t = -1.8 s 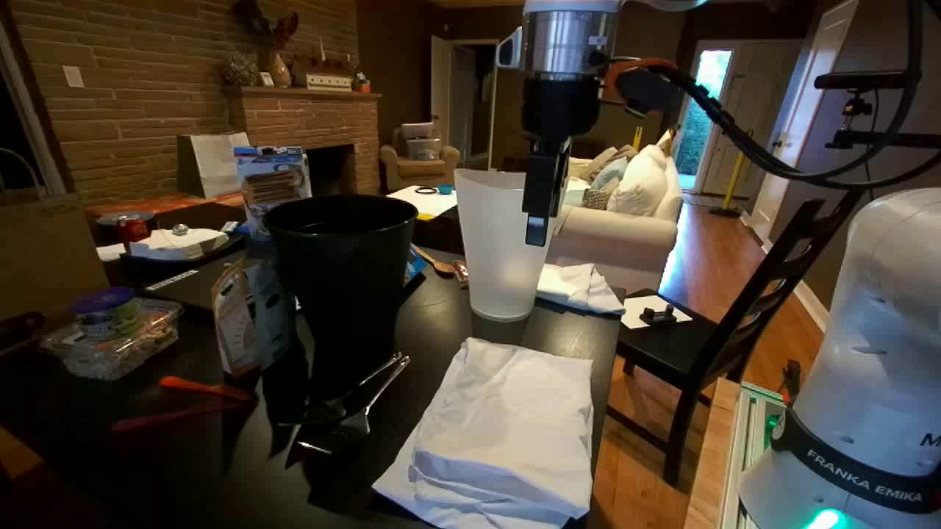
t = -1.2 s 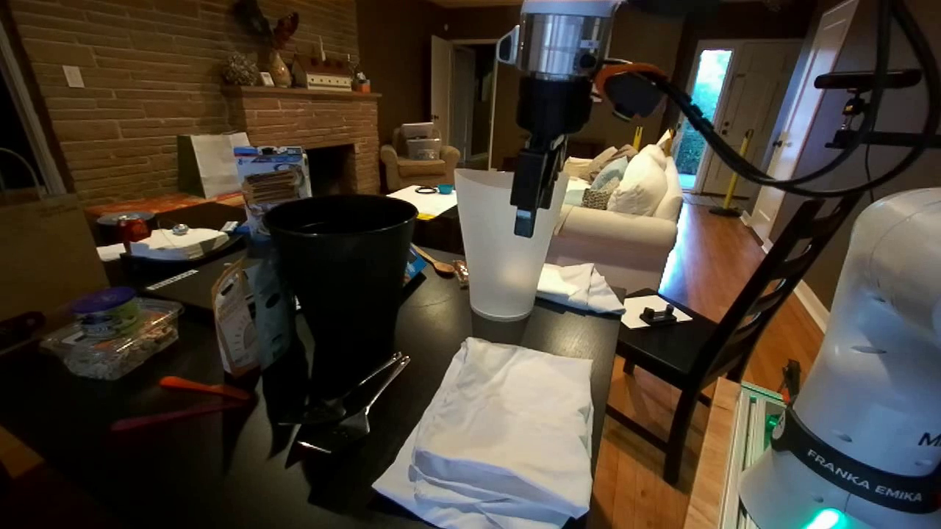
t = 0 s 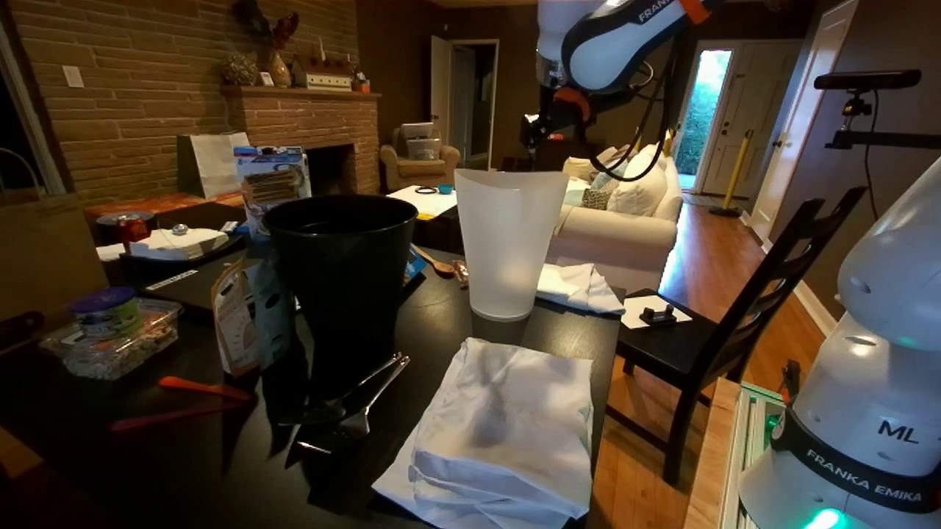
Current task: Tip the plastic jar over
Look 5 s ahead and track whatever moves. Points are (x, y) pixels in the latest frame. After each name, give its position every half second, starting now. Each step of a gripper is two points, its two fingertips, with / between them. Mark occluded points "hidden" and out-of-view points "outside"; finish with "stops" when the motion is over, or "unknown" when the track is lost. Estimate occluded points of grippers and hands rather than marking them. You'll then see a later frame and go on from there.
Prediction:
gripper: (574, 143)/(537, 157) (591, 163)/(550, 176) (577, 180)/(538, 186) (570, 192)/(549, 194) (561, 195)/(557, 195) (560, 196)/(556, 196) (563, 198)/(559, 198) (571, 202)/(567, 202) (576, 204)/(573, 203) (576, 203)/(572, 202) (568, 196)/(565, 196)

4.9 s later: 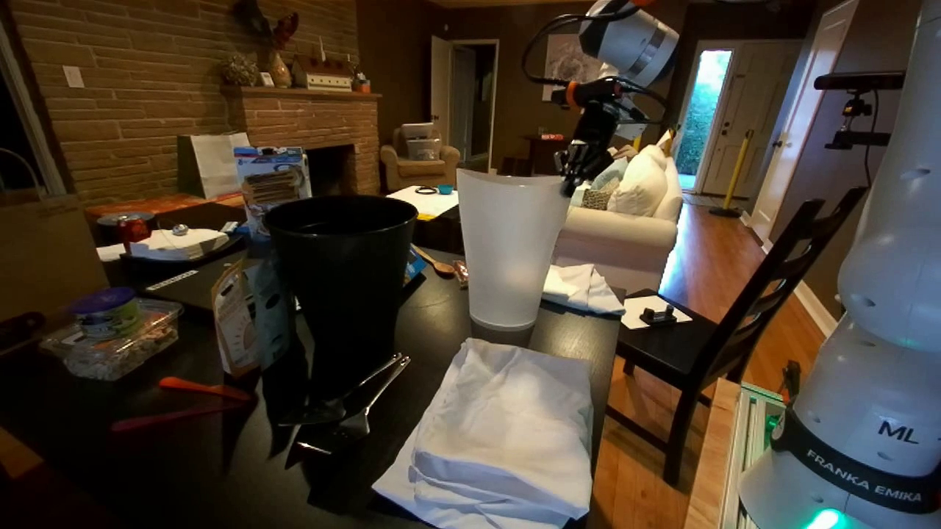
translucent plastic jar: (510, 247) (507, 247) (513, 245) (519, 243) (527, 242) (535, 250) (538, 284) (534, 291) (530, 297) stops
folded white cloth: (498, 435) (498, 435) (498, 435) (498, 435) (498, 435) (498, 438) (497, 450) stops
gripper: (570, 196)/(566, 196) (557, 186)/(554, 187) (562, 185)/(559, 185) (572, 185)/(569, 186) (587, 191)/(584, 192) (596, 196)/(594, 197) (599, 238)/(597, 239) (600, 266)/(596, 269) (610, 241)/(592, 247) (613, 178)/(580, 186) (623, 133)/(579, 139)

